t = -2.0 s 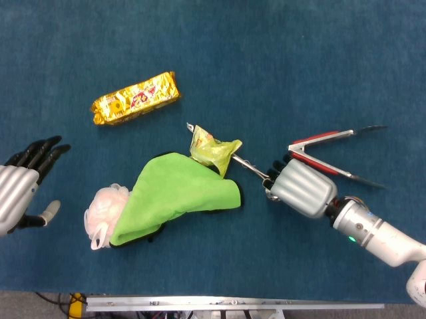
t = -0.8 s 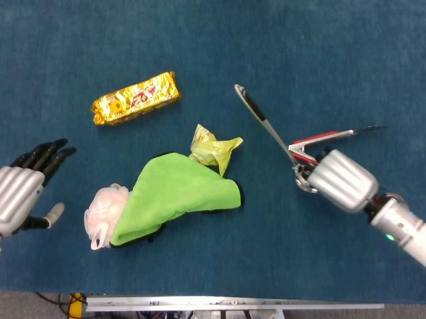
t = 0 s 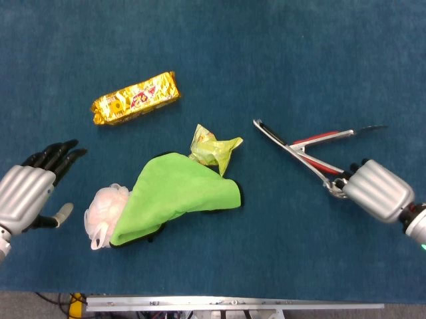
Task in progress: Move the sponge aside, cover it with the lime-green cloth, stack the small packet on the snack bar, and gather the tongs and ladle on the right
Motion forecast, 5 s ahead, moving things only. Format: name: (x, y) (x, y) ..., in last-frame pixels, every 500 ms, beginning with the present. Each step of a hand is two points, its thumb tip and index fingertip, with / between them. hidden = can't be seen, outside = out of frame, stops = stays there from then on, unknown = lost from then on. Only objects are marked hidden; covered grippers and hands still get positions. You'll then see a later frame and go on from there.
small yellow-green packet: (214, 150) (214, 150) (214, 150) (214, 150) (214, 150) (214, 150) (214, 150) (214, 150) (214, 150) (211, 151) (202, 140)
left robot hand: (71, 205)/(86, 152) (74, 201)/(91, 147) (79, 196)/(97, 142) (107, 190)/(132, 138) (160, 183)/(192, 139) (182, 174)/(214, 131) (192, 164)/(224, 126) (194, 165)/(222, 134) (200, 165)/(224, 136) (202, 163)/(219, 138) (196, 150)/(208, 125)
right robot hand: (342, 191)/(336, 183) (355, 184)/(336, 168) (358, 170)/(327, 135) (373, 154)/(346, 110) (398, 150)/(376, 100) (401, 148)/(381, 99) (404, 146)/(385, 97) (408, 144)/(391, 94) (412, 144)/(396, 94) (413, 142)/(399, 91) (412, 142)/(397, 90)

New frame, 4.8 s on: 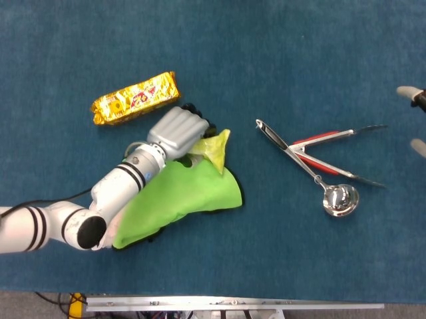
small yellow-green packet: (207, 147) (194, 129) (185, 115) (159, 81) (152, 80) stops
lime-green cloth: (173, 197) (173, 188) (173, 185) (174, 184) (174, 184) (174, 184) (174, 184) (174, 184) (174, 184) (174, 184) (172, 198)
pink bath sponge: (110, 216) (110, 216) (109, 215) (109, 215) (109, 215) (109, 215) (109, 215) (109, 215) (109, 215) (109, 215) (108, 225)
left robot hand: (201, 157)/(214, 133) (188, 140)/(199, 114) (181, 126)/(190, 99) (155, 94)/(162, 66) (136, 88)/(142, 52) (118, 90)/(129, 47) (114, 141)/(127, 100) (123, 170)/(139, 132) (141, 176)/(158, 141) (153, 178)/(170, 144) (149, 199)/(167, 167)
right robot hand: (413, 142)/(398, 90) (410, 143)/(396, 91) (409, 144)/(394, 93) (410, 147)/(395, 96) (409, 148)/(394, 97) (405, 149)/(389, 98) (403, 150)/(387, 99) (405, 150)/(389, 100) (409, 150)/(393, 99) (411, 150)/(396, 99) (413, 150)/(399, 98)

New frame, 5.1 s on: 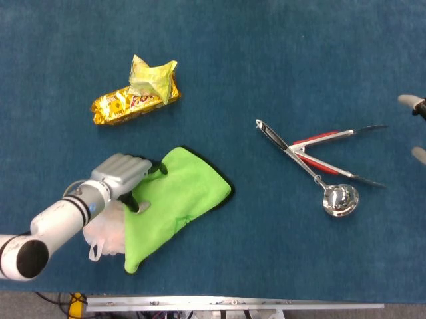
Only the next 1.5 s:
lime-green cloth: (172, 201) (168, 225) (167, 220) (167, 219)
pink bath sponge: (108, 228) (106, 237) (104, 233) (104, 231)
left robot hand: (147, 204)/(166, 173) (143, 231)/(164, 199) (125, 186)/(141, 141) (86, 149)/(91, 94)
right robot hand: (414, 150)/(399, 98) (413, 152)/(398, 100) (422, 149)/(410, 96) outside

